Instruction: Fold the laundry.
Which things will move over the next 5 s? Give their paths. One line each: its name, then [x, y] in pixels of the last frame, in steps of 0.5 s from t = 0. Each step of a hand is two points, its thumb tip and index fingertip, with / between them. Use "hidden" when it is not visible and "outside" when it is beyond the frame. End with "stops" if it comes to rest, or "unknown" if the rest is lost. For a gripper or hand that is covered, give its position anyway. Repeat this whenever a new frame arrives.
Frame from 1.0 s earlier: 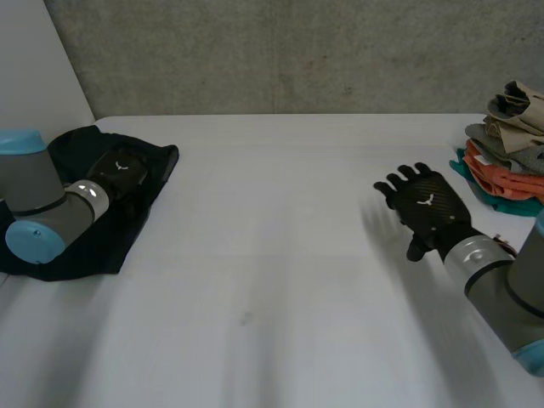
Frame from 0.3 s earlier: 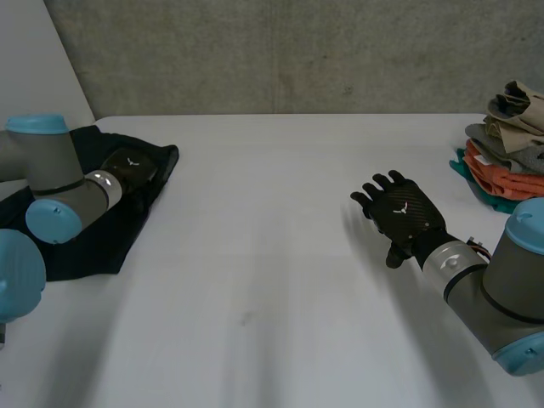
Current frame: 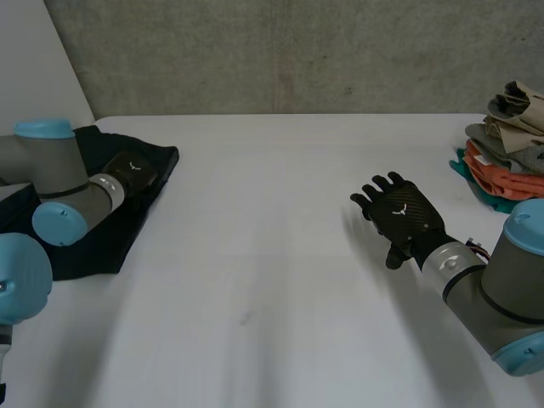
dark navy shorts: [88, 204] [139, 189] [218, 227] [218, 227] [216, 220] [210, 187] [203, 154] [229, 155] [282, 210] [293, 224] [293, 224]
left robot hand: [146, 201]/[158, 182] [238, 150]/[251, 129] [325, 200]/[346, 156] [175, 180]/[209, 128] [91, 274]/[125, 225] [93, 200]/[118, 166] [95, 127]/[112, 107] outside [213, 123]/[222, 48] [190, 193]/[214, 118] [189, 287]/[210, 241]
right robot hand: [392, 266]/[352, 197] [401, 247]/[365, 176] [419, 228]/[395, 154] [354, 282]/[333, 209] [291, 314]/[275, 264] [303, 232]/[289, 189] [316, 149]/[304, 114] outside [366, 114]/[371, 32] [396, 195]/[377, 124] [410, 249]/[385, 205]

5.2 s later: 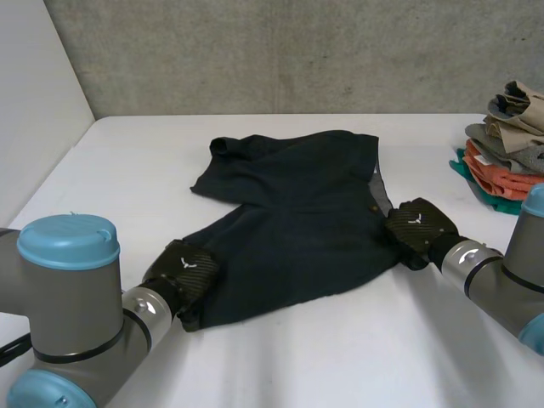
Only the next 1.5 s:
dark navy shorts: [293, 224] [302, 236] [314, 252] [325, 206]
left robot hand: [191, 326]/[209, 294] [199, 294]/[216, 272] [210, 255]/[230, 235] [248, 150]/[260, 128]
right robot hand: [413, 266]/[388, 234] [411, 261]/[391, 234] [412, 259]/[397, 232] [416, 177]/[406, 150]

